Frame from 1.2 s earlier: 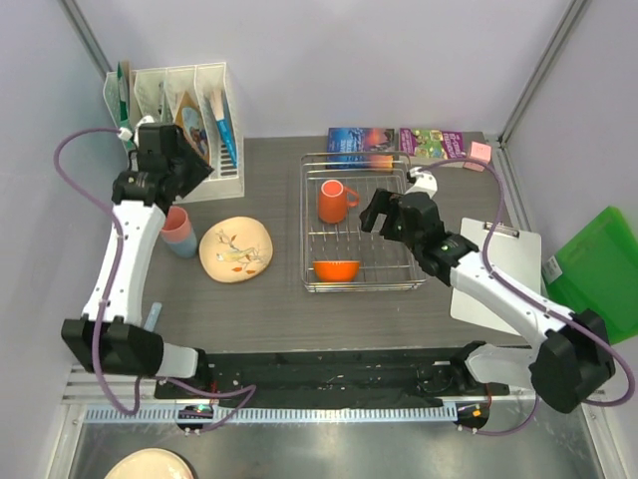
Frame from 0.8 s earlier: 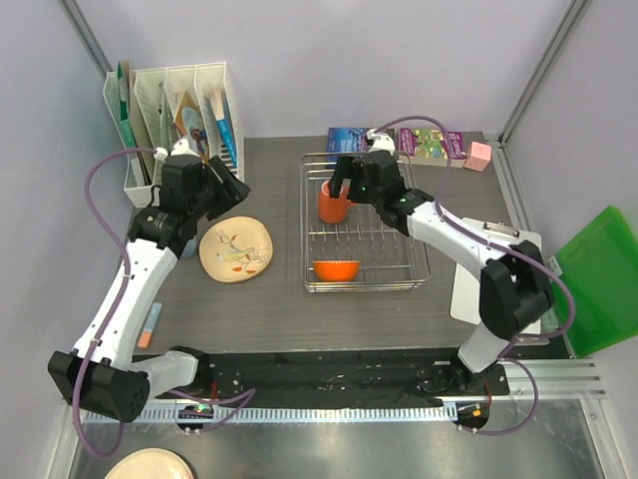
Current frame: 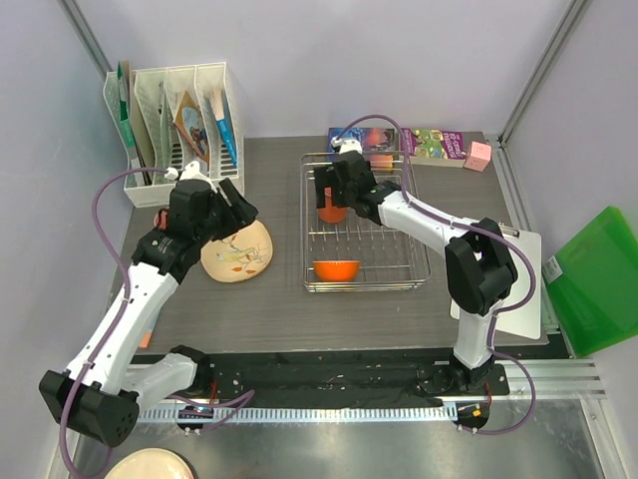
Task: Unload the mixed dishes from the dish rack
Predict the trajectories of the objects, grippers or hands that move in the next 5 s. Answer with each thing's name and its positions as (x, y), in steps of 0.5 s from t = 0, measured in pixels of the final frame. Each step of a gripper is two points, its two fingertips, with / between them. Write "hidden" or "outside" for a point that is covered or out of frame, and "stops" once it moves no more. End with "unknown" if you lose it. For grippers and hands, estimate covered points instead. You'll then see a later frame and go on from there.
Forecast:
orange bowl with white inside: (336, 270) (338, 270) (340, 269) (342, 268) (344, 267) (346, 269) stops
robot's left gripper: (235, 220)/(255, 209) (238, 225)/(258, 215) (263, 224)/(283, 219) (316, 231)/(329, 239) (330, 259)/(338, 271) (329, 254)/(337, 267) (336, 246)/(344, 259) (345, 250)/(351, 261) (341, 258)/(348, 270) (345, 267)/(349, 274) (349, 269)/(351, 273)
robot's right gripper: (319, 198)/(352, 193) (324, 208)/(355, 204) (321, 236)/(349, 222) (342, 224)/(372, 212) (341, 235)/(370, 224) (339, 235)/(369, 224) (340, 239)/(369, 228) stops

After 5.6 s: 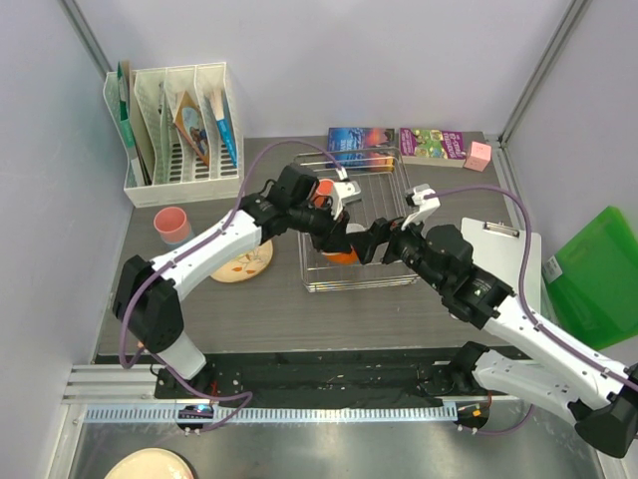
orange bowl with white inside: (344, 244) (349, 271) (349, 271) (349, 271) (351, 269) (350, 268) (349, 267) (347, 250) (354, 217) (360, 240) (360, 240)
wire dish rack: (357, 220) (358, 221) (358, 221) (358, 220) (359, 218) (359, 224) (359, 233) stops
robot's left gripper: (350, 247)/(352, 250) (349, 230)/(349, 230) (326, 245)/(336, 256) (329, 247)/(339, 258) (339, 259)/(340, 260) (332, 252)/(334, 253) (338, 258)/(339, 259) (328, 230)/(329, 231) (332, 210)/(334, 211) (341, 230)/(343, 231) (342, 229)/(343, 230)
robot's right gripper: (348, 235)/(378, 225) (372, 219)/(404, 214) (366, 221)/(398, 217) (364, 225)/(396, 221) (363, 227)/(395, 224) (366, 225)/(398, 223) (370, 225)/(403, 225) (378, 224)/(414, 228) (381, 217)/(417, 220) (364, 206)/(396, 208) (364, 223)/(385, 224)

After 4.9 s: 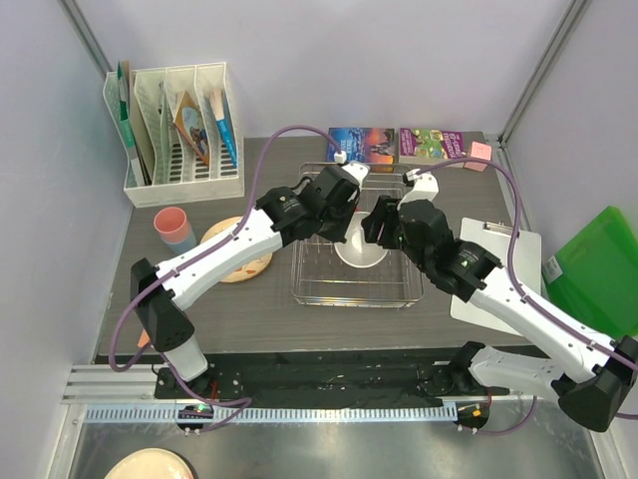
orange bowl with white inside: (361, 239) (356, 242) (347, 240) (344, 228) (352, 206) (296, 201) (292, 201) (250, 212) (242, 234) (240, 240) (239, 242)
robot's left gripper: (342, 229)/(343, 230) (337, 232)/(338, 233) (328, 231)/(330, 232) (306, 203)/(329, 211) (288, 194)/(328, 195) (214, 205)/(254, 192) (153, 223)/(194, 201) (172, 228)/(211, 210) (185, 230)/(224, 214) (191, 231)/(230, 216) (193, 234)/(232, 219)
robot's right gripper: (363, 222)/(385, 223) (372, 232)/(380, 232) (365, 240)/(367, 240) (366, 224)/(368, 224) (376, 201)/(378, 201) (314, 195)/(315, 196) (309, 200)/(310, 200) (267, 206)/(268, 206) (258, 231)/(260, 230) (256, 236)/(257, 236) (250, 239)/(259, 235)

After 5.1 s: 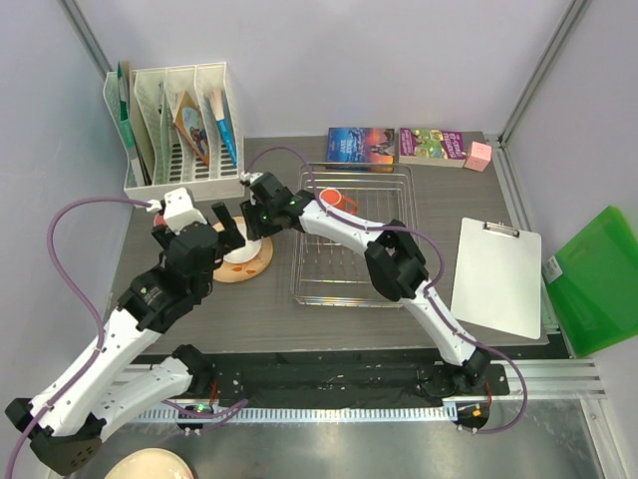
orange mug: (334, 211) (334, 211) (334, 211) (334, 211) (334, 211) (336, 211) (337, 211) (342, 195) (352, 166) (354, 162) (352, 173)
robot's left gripper: (194, 234)/(233, 220) (209, 227)/(248, 215) (297, 202)/(332, 203) (325, 185)/(355, 197) (314, 189)/(344, 198) (319, 203)/(346, 211) (324, 203)/(347, 211) (330, 178)/(353, 186) (347, 167)/(354, 157) (354, 169)/(347, 152) (353, 177)/(345, 160)
robot's right gripper: (248, 239)/(260, 234) (266, 185)/(285, 179) (354, 218)/(373, 216) (379, 220)/(397, 220) (378, 222)/(395, 222) (375, 225)/(392, 225) (375, 225)/(392, 225) (396, 211)/(414, 213) (390, 212)/(423, 216) (389, 202)/(419, 207) (382, 179)/(400, 184)

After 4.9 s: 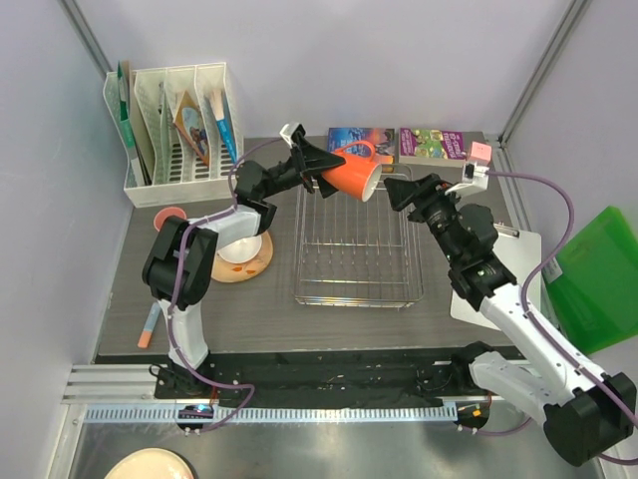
orange mug: (352, 173) (352, 172) (353, 179) (366, 186) (410, 169) (443, 160) (456, 165) (444, 179) (442, 184) (440, 187) (440, 189)
robot's left gripper: (353, 177)/(345, 160) (353, 177)/(345, 160) (354, 185)/(347, 170) (356, 186)/(354, 173) (298, 167)/(321, 157) (242, 202)/(274, 183) (230, 221)/(260, 199) (229, 230)/(259, 208) (231, 232)/(262, 210) (233, 233)/(264, 213) (240, 235)/(272, 218)
robot's right gripper: (387, 179)/(407, 185) (366, 183)/(381, 187) (361, 181)/(367, 182) (378, 191)/(380, 191) (426, 171)/(429, 172) (454, 175)/(456, 177) (463, 180)/(465, 183) (453, 189)/(455, 191) (448, 199)/(453, 203) (442, 181)/(454, 193) (415, 142)/(429, 156)

